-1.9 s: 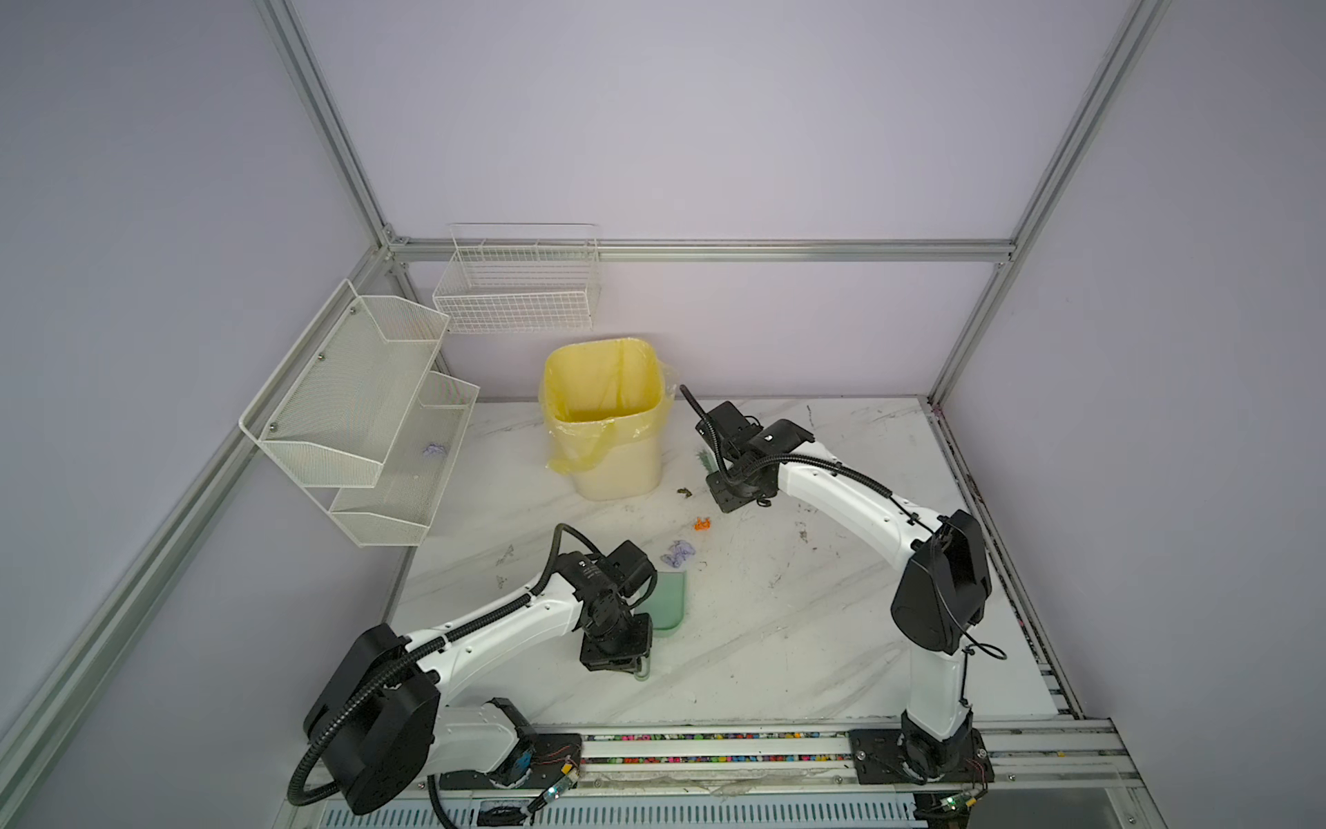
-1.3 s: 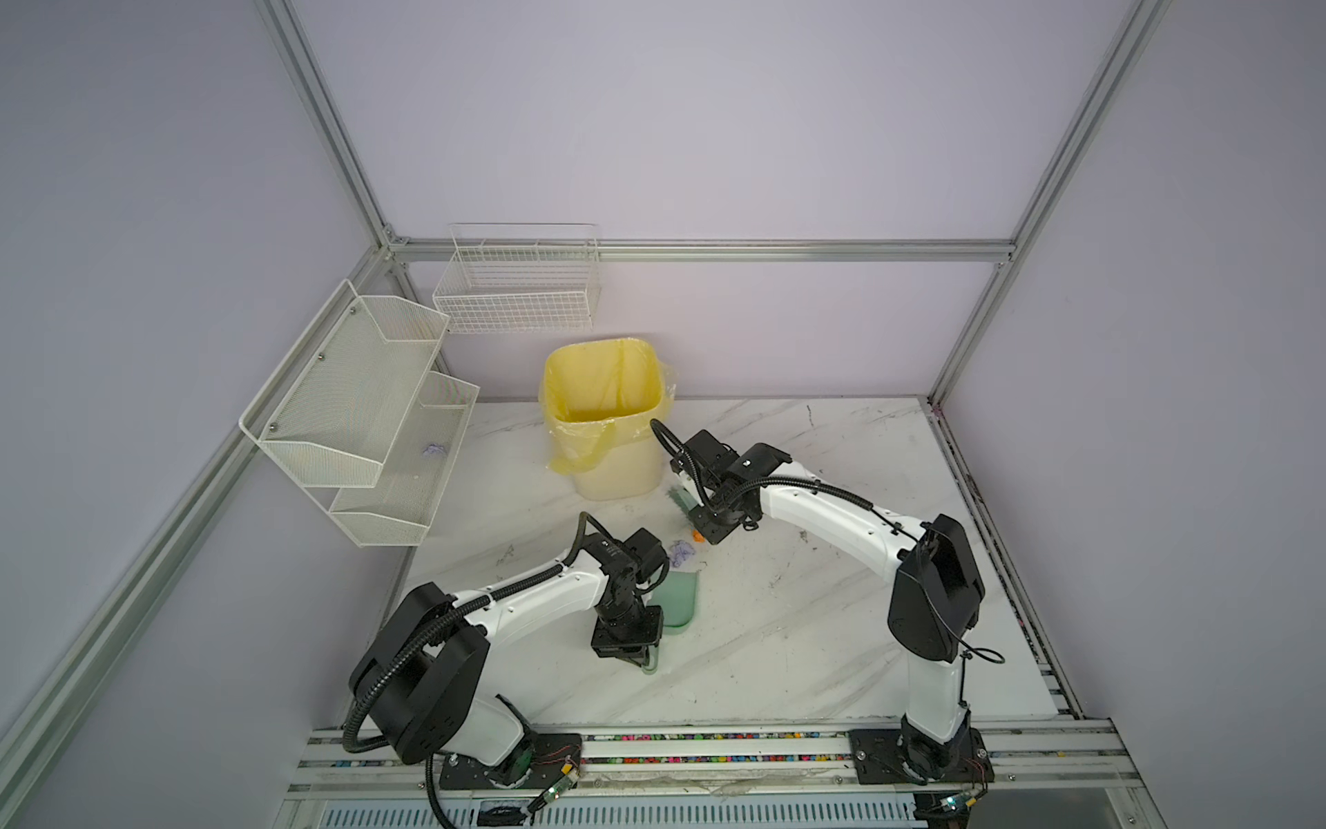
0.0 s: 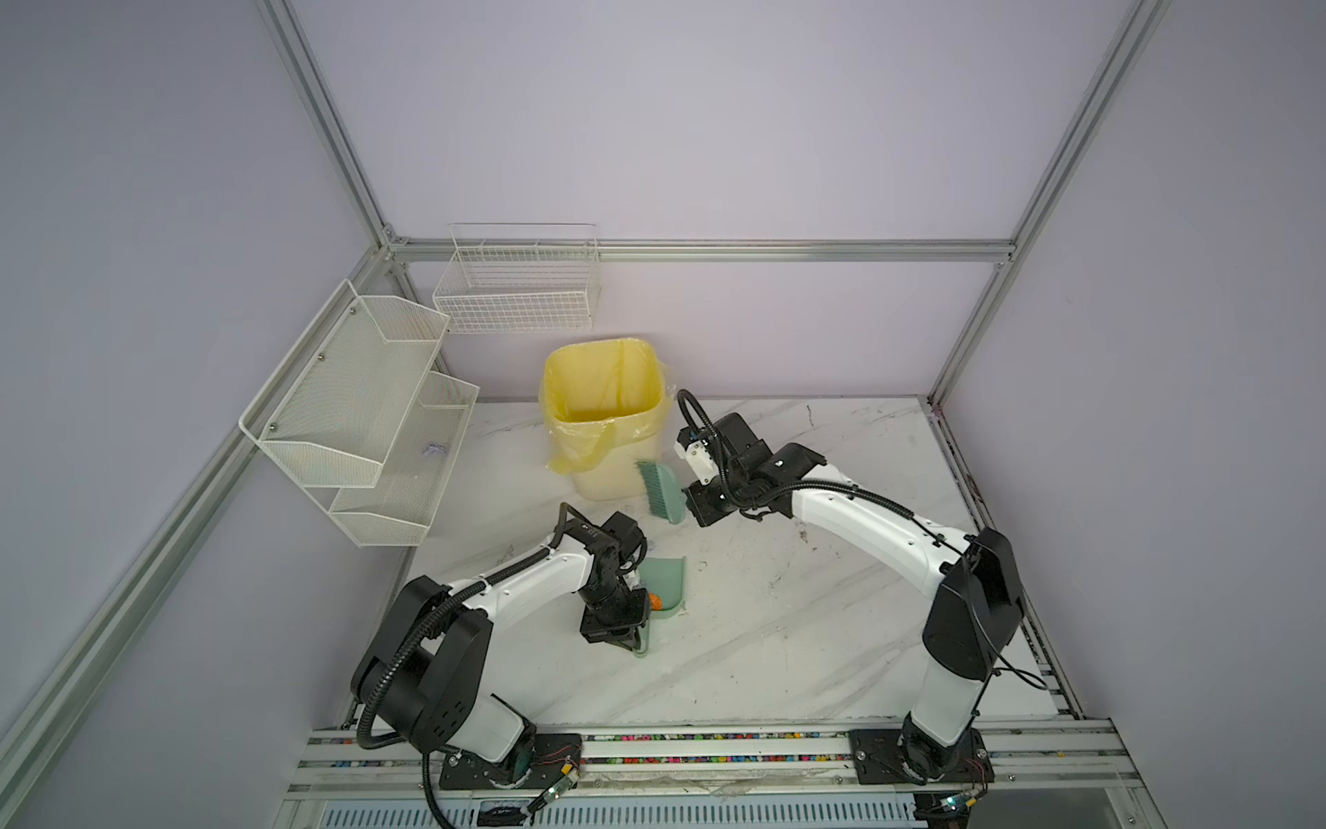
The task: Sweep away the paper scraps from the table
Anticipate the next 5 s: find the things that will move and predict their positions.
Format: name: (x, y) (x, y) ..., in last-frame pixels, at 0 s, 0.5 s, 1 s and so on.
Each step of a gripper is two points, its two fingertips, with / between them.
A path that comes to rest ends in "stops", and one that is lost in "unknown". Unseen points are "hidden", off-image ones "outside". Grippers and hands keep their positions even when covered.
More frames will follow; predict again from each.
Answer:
green dustpan: (657, 595) (652, 594) (646, 593) (641, 581) (651, 543) (682, 486) (692, 434) (683, 401) (663, 383) (641, 370) (620, 357)
green hand brush: (667, 493) (663, 513) (658, 534) (675, 519) (726, 475) (779, 457) (789, 458) (787, 458) stops
orange paper scrap: (655, 603) (650, 603) (644, 603) (637, 592) (648, 557) (683, 504) (695, 453) (685, 421) (663, 406) (639, 397) (616, 389)
purple paper scrap: hidden hidden hidden hidden (662, 528) (694, 483) (702, 442) (690, 411) (666, 396) (640, 387) (615, 379)
robot's left gripper: (637, 647)/(638, 647) (627, 650)/(628, 650) (625, 654)/(626, 654) (617, 647)/(617, 647) (623, 617)/(624, 617) (663, 547)/(664, 547) (679, 501)/(680, 501) (679, 470)/(680, 470) (666, 424)/(667, 424) (661, 423)/(662, 422) (644, 401)/(644, 400)
robot's right gripper: (689, 505)/(691, 504) (668, 513)/(670, 512) (670, 549)/(672, 548) (692, 544)/(694, 543) (751, 487)/(753, 487) (804, 482)/(806, 482) stops

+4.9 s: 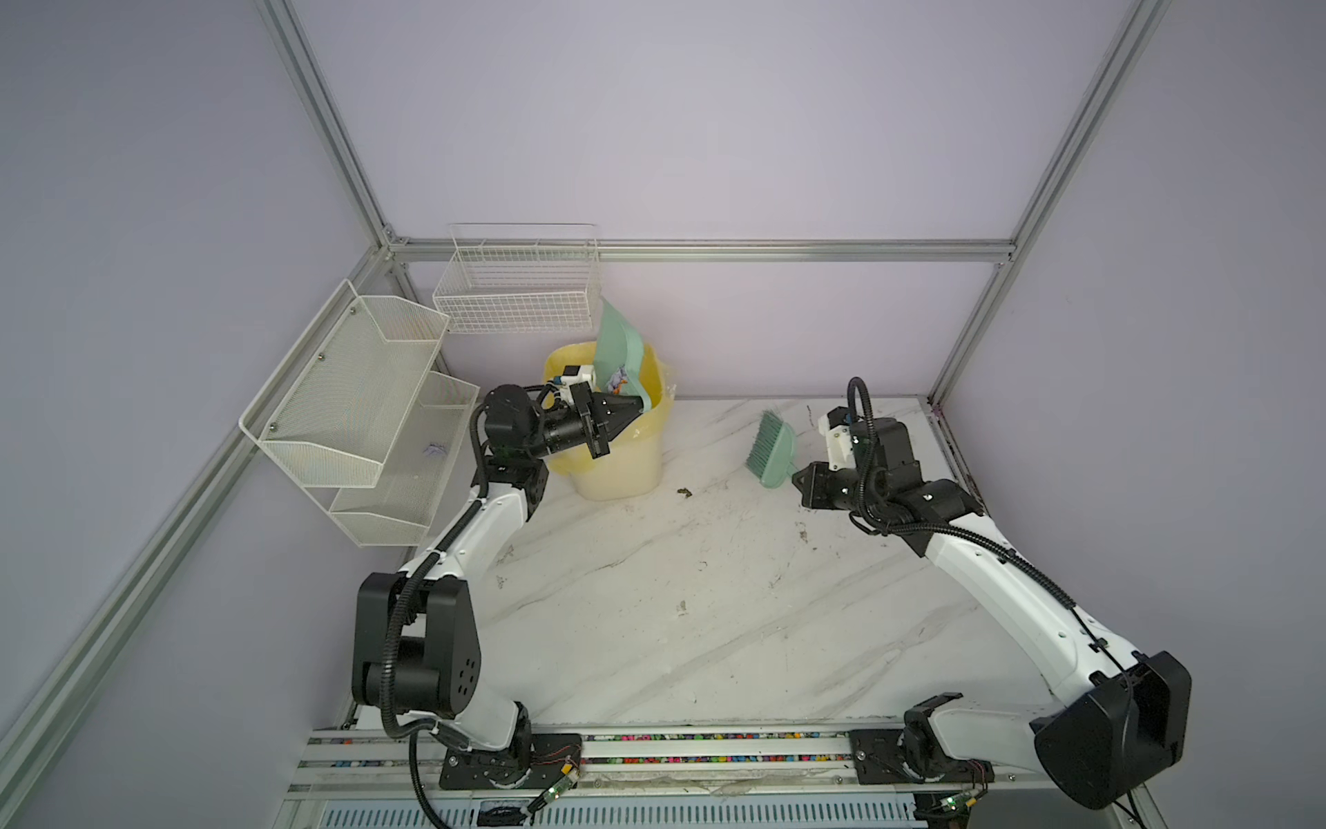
green dustpan: (622, 359) (609, 348) (612, 355) (620, 358) (649, 369) (722, 422) (745, 479) (739, 503) (742, 512) stops
green hand brush: (777, 456) (784, 451) (783, 446) (779, 444) (782, 439) (814, 419) (828, 427) (806, 455) (785, 489) (762, 504) (754, 512)
robot's left gripper: (646, 404)/(646, 403) (639, 397)/(639, 396) (640, 410)/(640, 410) (644, 414)/(644, 414) (676, 438)/(677, 437) (728, 487)/(728, 487) (721, 538)/(721, 539) (713, 558)/(714, 558) (722, 552)/(726, 553) (712, 547)/(723, 550) (702, 522)/(726, 528)
robot's right gripper: (795, 479)/(798, 479) (800, 476)/(802, 476) (802, 472)/(804, 472) (797, 468)/(799, 468) (794, 464)/(796, 465) (833, 443)/(835, 444) (850, 446)/(851, 447) (822, 486)/(823, 487) (801, 516)/(802, 517) (779, 527)/(780, 528) (767, 533)/(768, 534)

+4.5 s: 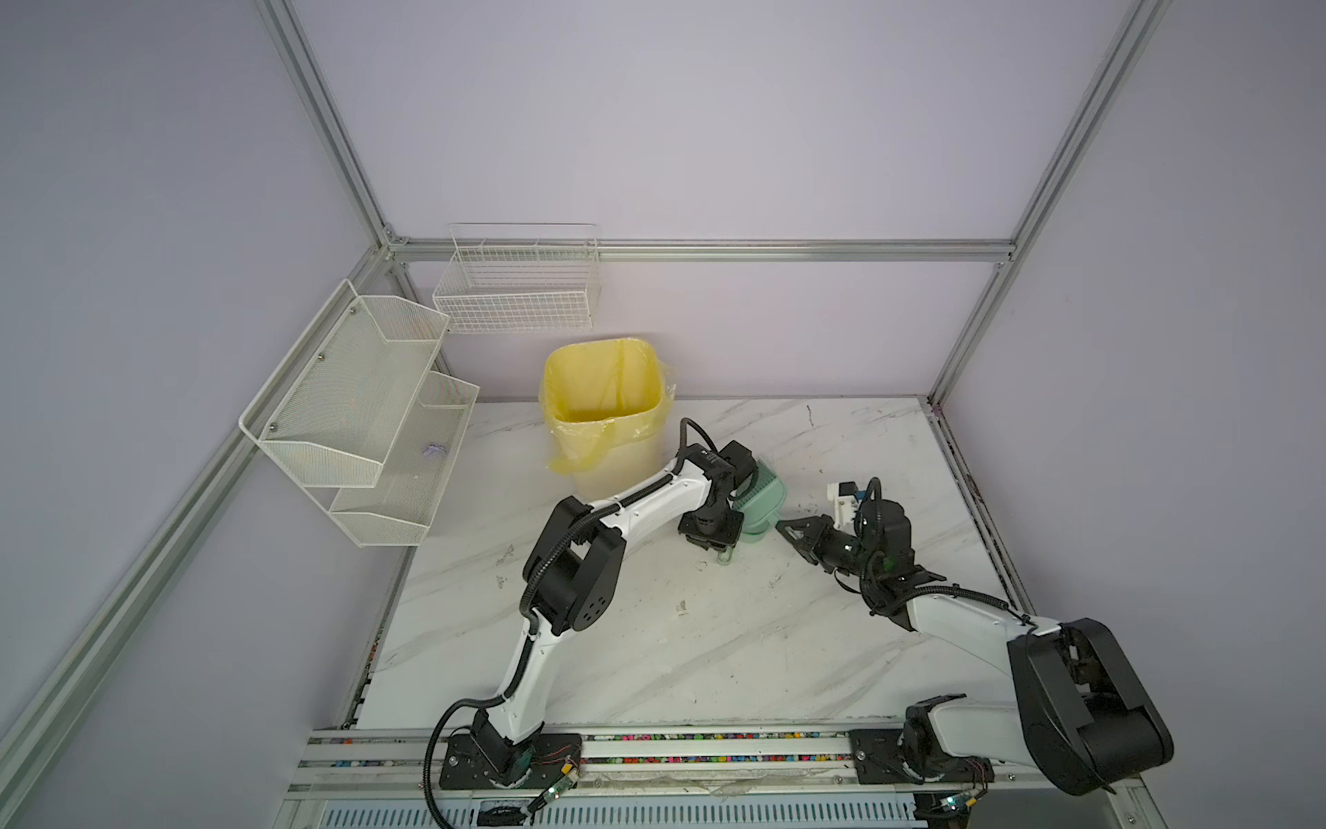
robot's left gripper: (712, 547)/(723, 550) (702, 522)/(726, 528) (634, 545)/(679, 554) (536, 548)/(591, 551) (475, 548)/(532, 527) (470, 541)/(521, 519) (490, 522)/(541, 510) (499, 524)/(550, 517) stops
robot's right gripper: (779, 527)/(780, 528) (767, 533)/(768, 534) (756, 514)/(768, 528) (777, 503)/(804, 523) (828, 480)/(865, 500) (867, 468)/(910, 493) (892, 463)/(940, 488) (890, 471)/(942, 491) (874, 485)/(923, 503) (858, 467)/(905, 479) (859, 469)/(906, 481)

